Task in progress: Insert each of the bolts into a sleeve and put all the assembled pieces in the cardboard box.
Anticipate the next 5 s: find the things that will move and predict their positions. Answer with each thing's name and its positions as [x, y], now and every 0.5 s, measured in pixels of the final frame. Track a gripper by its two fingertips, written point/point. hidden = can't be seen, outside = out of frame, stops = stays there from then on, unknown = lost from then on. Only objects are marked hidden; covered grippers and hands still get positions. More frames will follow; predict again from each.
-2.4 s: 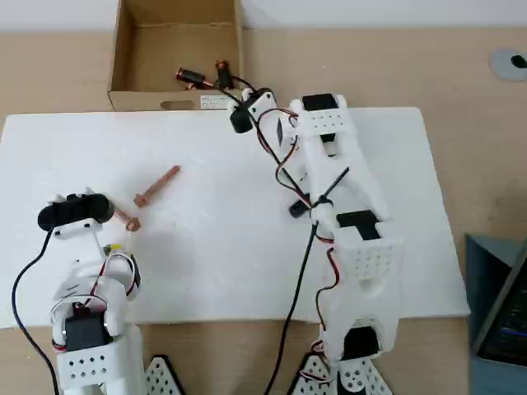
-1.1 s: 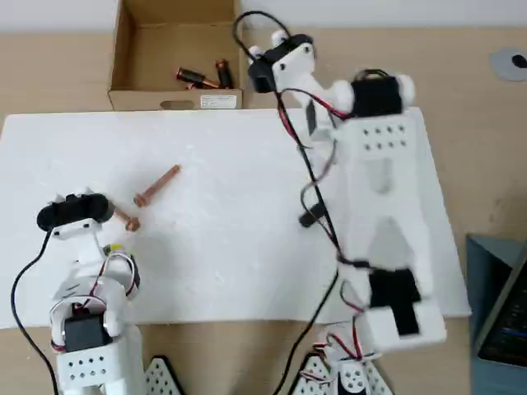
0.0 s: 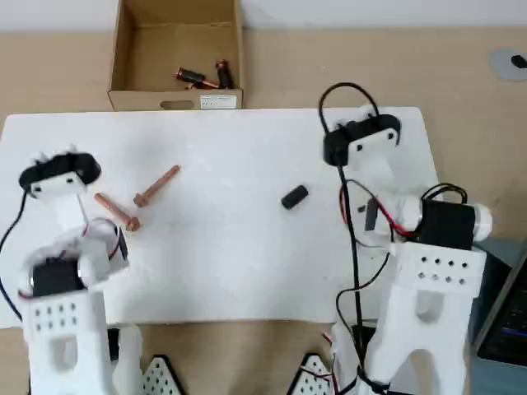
copper bolt: [157, 186] [157, 186] [157, 186] [157, 185] [155, 181] [153, 178] [128, 151] [111, 143] [102, 153] [108, 174] [108, 174]
left gripper: [104, 233]/[97, 230] [107, 209]/[100, 204] [130, 200]/[116, 193] [145, 193]/[129, 185] [149, 188]/[137, 181] [153, 184]/[144, 178] [135, 156]/[126, 157] [121, 144]/[115, 151] [113, 146]/[112, 157] [118, 154]/[114, 166] [120, 110]/[104, 140]
right gripper: [361, 209]/[375, 206] [379, 208]/[394, 206] stops

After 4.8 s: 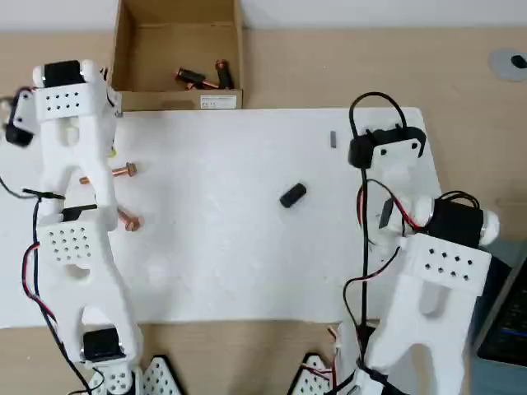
copper bolt: [108, 174] [108, 174] [108, 174] [108, 174] [108, 174] [108, 174] [108, 174] [108, 174] [106, 169] [100, 156] [91, 105]
left gripper: [117, 128]/[111, 154] [124, 83]/[92, 119] [131, 165]/[86, 179] [119, 194]/[80, 187] [123, 191]/[96, 177] [127, 183]/[107, 169] [126, 180]/[109, 167] [123, 181]/[111, 169] [120, 173]/[111, 163] [112, 150]/[104, 143] [100, 97]/[90, 92]
right gripper: [377, 211]/[392, 209] [377, 211]/[392, 209] [377, 211]/[392, 209] [375, 215]/[390, 212] [375, 215]/[390, 212] [372, 212]/[387, 210] [369, 211]/[383, 208] [368, 211]/[383, 208] [367, 208]/[382, 205] [366, 201]/[381, 198] [366, 160]/[382, 156]

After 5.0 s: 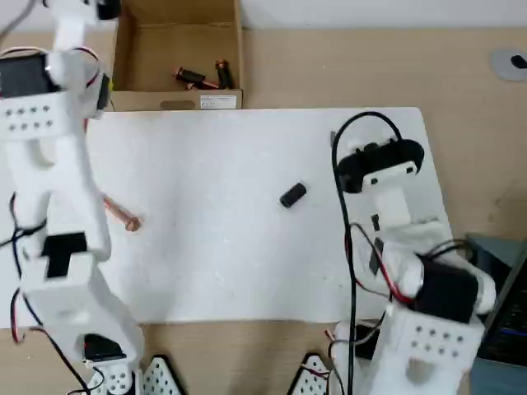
copper bolt: [91, 105] [100, 171] [111, 180] [127, 192] [169, 204] [187, 201] [198, 212] [220, 230] [239, 238] [252, 238] [264, 237]
black sleeve: [373, 154] [387, 160] [397, 172] [346, 197] [262, 225] [238, 246] [237, 247] [237, 248] [244, 245] [253, 240] [262, 235]
left gripper: [100, 97]/[90, 92] [110, 150]/[97, 148] [113, 160]/[99, 163] [125, 174]/[110, 182] [167, 187]/[150, 197] [183, 185]/[165, 196] [195, 194]/[177, 204] [215, 212]/[198, 220] [212, 218]/[197, 225] [189, 214]/[178, 217] [166, 209]/[160, 210]
right gripper: [366, 160]/[382, 156] [380, 163]/[396, 159] [389, 175]/[406, 173] [339, 202]/[354, 195] [258, 231]/[270, 220] [234, 251]/[245, 240] [233, 253]/[244, 241] [233, 253]/[244, 242] [238, 250]/[250, 239] [248, 245]/[259, 234] [257, 240]/[268, 229]

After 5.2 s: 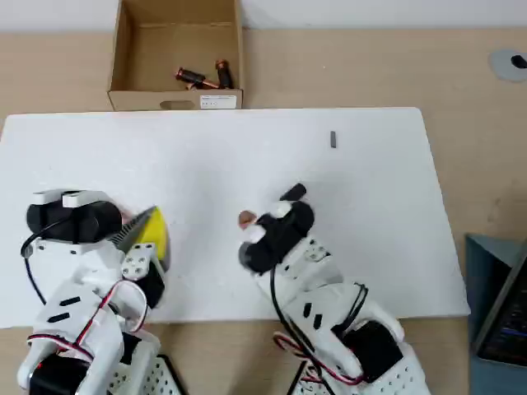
copper bolt: [269, 237] [291, 204] [305, 184] hidden hidden hidden hidden [215, 84] stops
black sleeve: [266, 233] hidden hidden hidden hidden hidden hidden [217, 82] stops
assembled bolt and sleeve: [203, 90] [203, 90] [203, 90] [203, 90] [203, 90] [203, 90] [200, 98] [198, 102] stops
left gripper: [157, 207]/[152, 207] [135, 218]/[129, 217] [122, 224]/[116, 224] stops
right gripper: [260, 238]/[272, 227] [283, 206]/[296, 196] [278, 147]/[292, 138] [234, 75]/[247, 67] [207, 60]/[221, 52] [201, 68]/[214, 59] [202, 64]/[223, 37] [217, 68]/[234, 45] [239, 92]/[255, 76] [273, 123]/[294, 115] [301, 153]/[328, 152]

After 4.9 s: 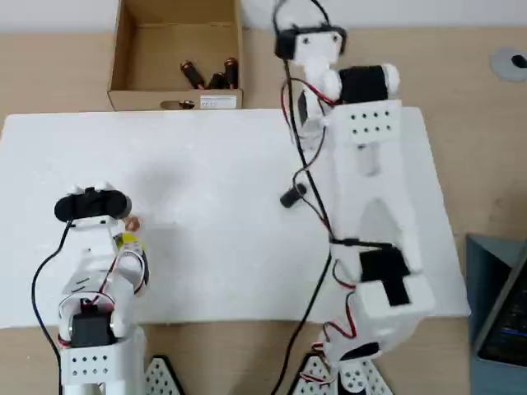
black sleeve: [293, 196] [293, 196] [293, 196] [292, 196] [292, 196] [294, 188] [295, 169] [294, 164] hidden hidden hidden
left gripper: [123, 225]/[116, 225] [123, 225]/[116, 225] [123, 225]/[116, 225] [123, 225]/[116, 225] [123, 225]/[116, 225] [123, 225]/[116, 225] [123, 225]/[116, 225] [122, 225]/[116, 225] [116, 225]/[110, 224] [110, 224]/[103, 224] [113, 222]/[105, 228]
right gripper: [303, 148]/[329, 146] [294, 174]/[324, 178] [271, 188]/[302, 192] [269, 191]/[301, 199] [276, 190]/[301, 199] [285, 182]/[303, 189] [286, 163]/[304, 170] [287, 160]/[305, 165] [314, 192]/[331, 197] [341, 223]/[358, 228] [361, 232]/[378, 239]

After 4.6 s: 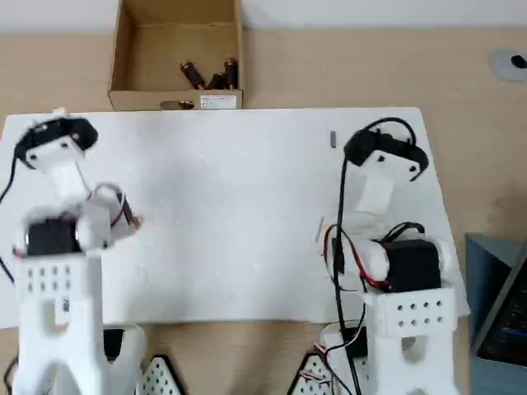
copper bolt: [118, 212] [118, 212] [118, 212] [116, 210] [108, 201] [100, 192] [97, 190] [94, 192] [99, 202] stops
left gripper: [109, 224]/[102, 224] [113, 221]/[105, 227] [119, 215]/[102, 227] [125, 211]/[102, 227] [117, 201]/[103, 215] [110, 190]/[104, 202] [106, 184]/[100, 197] [102, 184]/[95, 197] [110, 179]/[93, 209] [109, 197]/[89, 206] [108, 216]/[86, 204]
right gripper: [347, 230]/[363, 235] [361, 231]/[378, 238] [362, 226]/[378, 233] stops

